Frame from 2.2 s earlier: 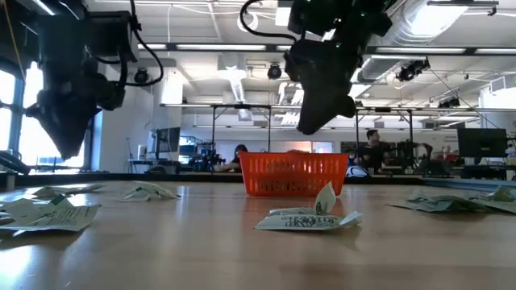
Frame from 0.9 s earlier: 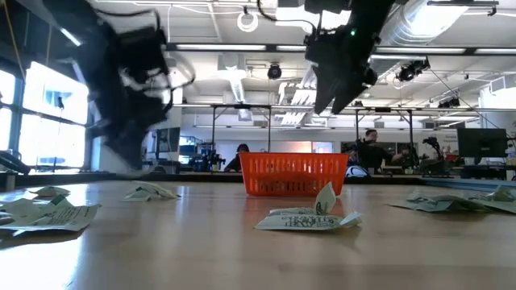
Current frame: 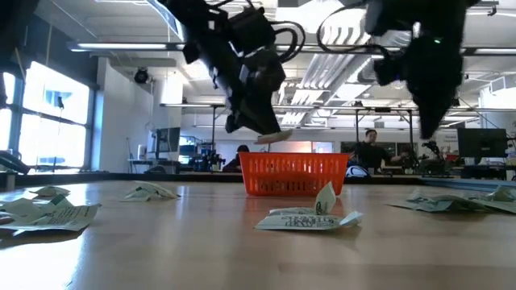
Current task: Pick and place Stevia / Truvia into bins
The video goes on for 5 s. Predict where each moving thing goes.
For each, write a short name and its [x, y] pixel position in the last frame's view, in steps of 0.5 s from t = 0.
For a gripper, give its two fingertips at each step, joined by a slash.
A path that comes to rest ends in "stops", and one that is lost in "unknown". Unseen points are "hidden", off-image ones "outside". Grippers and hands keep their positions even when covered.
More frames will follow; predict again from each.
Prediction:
green sweetener packet: [500, 194] [500, 194] [446, 168] [391, 143] [359, 127] hidden hidden hidden hidden hidden hidden
green sweetener packet: [50, 193] [50, 193] [50, 193] [50, 193] [50, 193] [50, 193] [50, 193] [50, 193] [71, 185] [227, 118] [277, 149]
robot's left gripper: [278, 139]/[280, 136] [216, 117]/[221, 108] [188, 108]/[192, 104] [181, 109]/[185, 105] [158, 105]/[160, 101] [104, 142]/[110, 133] [32, 165]/[56, 159] [13, 202]/[50, 203] [68, 193]/[71, 194] [230, 122]/[230, 122] [273, 155]/[275, 152]
robot's right gripper: [425, 138]/[427, 140] [496, 166]/[458, 164] [498, 199]/[451, 189] [460, 203]/[454, 203] [327, 119]/[327, 119] [296, 129]/[303, 135] [332, 131]/[341, 129] [334, 150]/[342, 144] [329, 142]/[337, 135] [353, 95]/[367, 91] [362, 93]/[378, 89]

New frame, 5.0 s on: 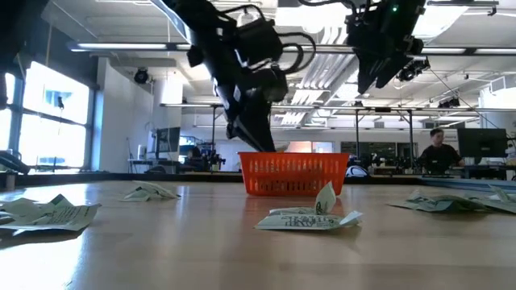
green sweetener packet: [148, 188] [148, 188] [148, 188] [146, 186] [169, 164] [211, 131] hidden hidden hidden hidden hidden
green sweetener packet: [495, 197] [495, 197] [495, 197] [495, 197] [495, 197] [495, 197] [495, 197] [495, 197] [495, 197] [494, 191] [492, 183]
robot's left gripper: [273, 155]/[275, 152] [186, 148]/[189, 147] [143, 175]/[160, 175] [132, 192]/[143, 193] [157, 186]/[158, 186] [252, 108]/[252, 108] [267, 151]/[274, 145] [247, 116]/[261, 101] [225, 107]/[234, 97] stops
robot's right gripper: [362, 93]/[378, 89] [354, 95]/[369, 93] [347, 116]/[367, 114] [345, 127]/[363, 122] [345, 126]/[363, 121] [362, 100]/[380, 97] [443, 147]/[451, 143] [493, 189]/outside [494, 208]/outside [498, 207]/outside [467, 194]/[468, 194]

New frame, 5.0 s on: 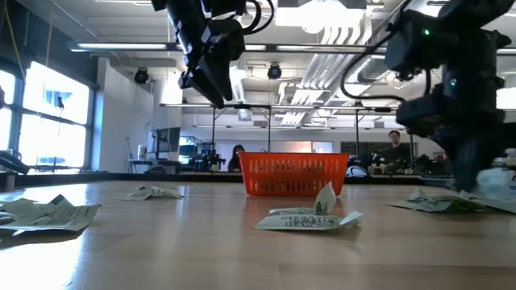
green sweetener packet: [492, 183] [438, 190] [438, 191] [433, 189] [398, 177] [395, 191] [395, 191] [395, 191] [395, 191] [385, 180] [375, 170]
robot's left gripper: [224, 108]/[232, 99] [218, 110]/[226, 102] [216, 111]/[224, 104] [216, 111]/[224, 105] [212, 112]/[220, 106] [196, 117]/[203, 113] [188, 92]/[194, 88] [159, 97]/[166, 92] [146, 111]/[154, 105] [152, 109]/[161, 103] [152, 109]/[160, 103]
robot's right gripper: [467, 194]/[468, 194] [416, 177]/[442, 183] [418, 192]/[443, 197] [430, 200]/[439, 200] [368, 168]/[369, 168] [309, 122]/[310, 123] [300, 137]/[308, 142] [336, 137]/[349, 142] [394, 173]/[407, 172] [389, 192]/[402, 191] [400, 198]/[405, 197]

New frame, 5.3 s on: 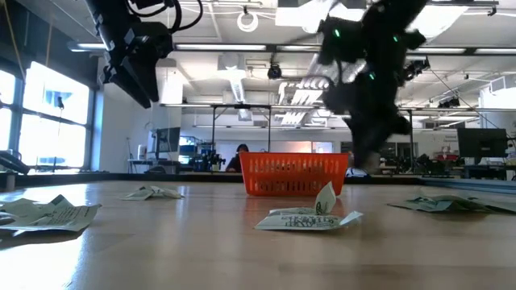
green sweetener packet: [368, 164] [300, 134] [290, 154] stops
green sweetener packet: [164, 193] [164, 193] [164, 193] [164, 192] [165, 192] [161, 192] [153, 193] [147, 193] [140, 194] stops
green sweetener packet: [139, 195] [139, 195] [139, 195] [139, 195] [139, 195] [132, 195] [134, 188] [190, 158] [247, 127] hidden hidden
robot's left gripper: [150, 107]/[158, 100] [136, 104]/[141, 98] [138, 130]/[140, 119] [167, 164]/[153, 159] [185, 174]/[170, 174] [169, 188]/[147, 190] [163, 196]/[155, 197] [187, 167]/[185, 167] [258, 110]/[258, 110] [272, 142]/[272, 142] [170, 147]/[171, 144]
robot's right gripper: [359, 169]/[361, 170] [297, 135]/[297, 135] [279, 128]/[295, 136] [298, 121]/[308, 132] [310, 121]/[313, 129] [327, 128]/[323, 132] [327, 129]/[326, 133] [326, 129]/[328, 132] [351, 79]/[362, 79] [361, 81]/[374, 79] [326, 80]/[342, 83]

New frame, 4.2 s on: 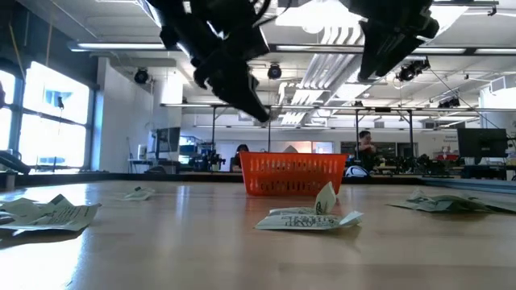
green sweetener packet: [138, 194] [138, 194] [138, 194] [138, 194] [138, 194] [133, 194] [145, 180] [229, 118] hidden hidden hidden
robot's left gripper: [270, 119]/[270, 119] [232, 145]/[230, 146] [151, 158]/[156, 156] [126, 175]/[141, 173] [126, 176]/[159, 170] [124, 199]/[152, 198] [147, 189]/[148, 189] [242, 117]/[243, 117] [272, 141]/[283, 137] [219, 114]/[232, 109] [172, 112]/[184, 111]
robot's right gripper: [364, 78]/[377, 77] [348, 80]/[362, 80] [328, 87]/[347, 92] [331, 91]/[353, 99] [346, 104]/[356, 107] [340, 110]/[347, 109] [353, 113]/[360, 109] [380, 108]/[388, 100] [414, 118]/[422, 109] [411, 123]/[407, 127] [481, 182]/[458, 184]

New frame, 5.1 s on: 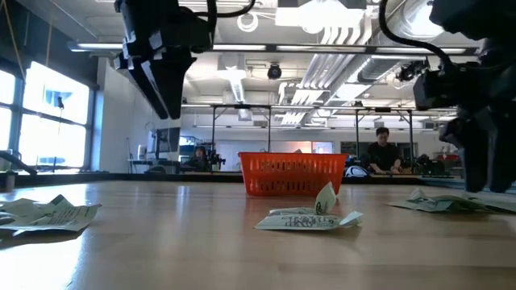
green sweetener packet: [497, 205] [448, 174] [399, 143] [360, 118] hidden hidden hidden hidden hidden hidden hidden
green sweetener packet: hidden hidden hidden hidden hidden hidden [26, 192] [119, 177] [236, 158] [282, 151] [282, 151]
robot's left gripper: [167, 117]/[178, 116] [167, 119]/[178, 120] [168, 118]/[178, 119] [115, 127]/[127, 124] outside/[12, 125] outside outside [203, 122]/[204, 122] [276, 148]/[284, 142] [180, 97]/[195, 92] [119, 90]/[133, 84]
robot's right gripper: [496, 191]/[472, 193] [481, 217]/[472, 212] [451, 207]/[452, 205] [340, 113]/[340, 114] [302, 147]/[306, 151] [312, 115]/[320, 118] [325, 122]/[331, 118] [352, 84]/[361, 83] [391, 104]/[396, 105] [425, 146]/[394, 151] [447, 205]/[398, 197]

